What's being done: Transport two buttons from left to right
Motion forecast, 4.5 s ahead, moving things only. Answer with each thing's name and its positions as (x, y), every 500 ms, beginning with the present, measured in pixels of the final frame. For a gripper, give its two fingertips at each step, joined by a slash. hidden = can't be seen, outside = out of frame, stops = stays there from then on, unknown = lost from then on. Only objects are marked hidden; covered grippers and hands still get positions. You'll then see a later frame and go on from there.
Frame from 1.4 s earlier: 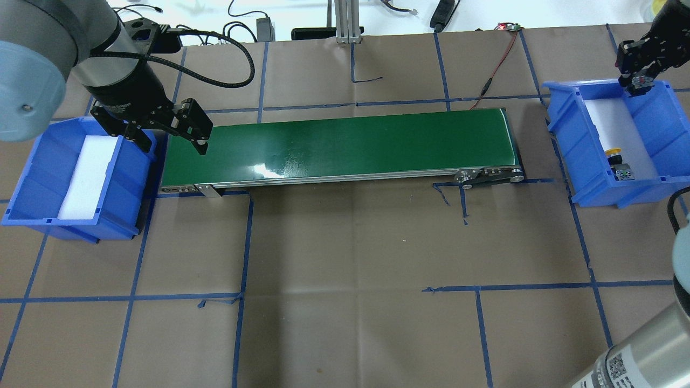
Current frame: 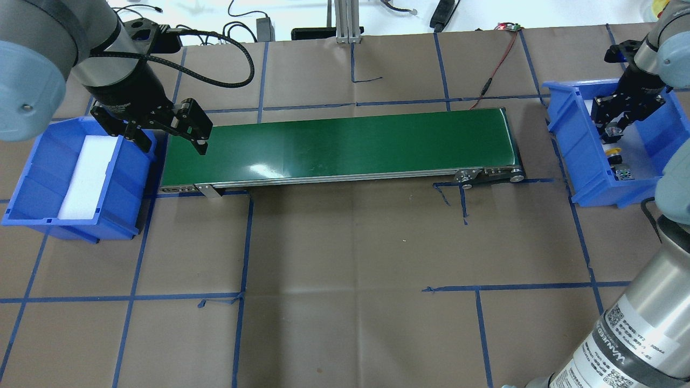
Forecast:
robot's right gripper: (599, 132)/(616, 131) (593, 125)/(631, 124) (613, 100)/(657, 97) (633, 52)/(687, 48) (547, 48)/(603, 51) (465, 98)/(520, 100) (463, 120)/(518, 120) (472, 118)/(528, 117) stops

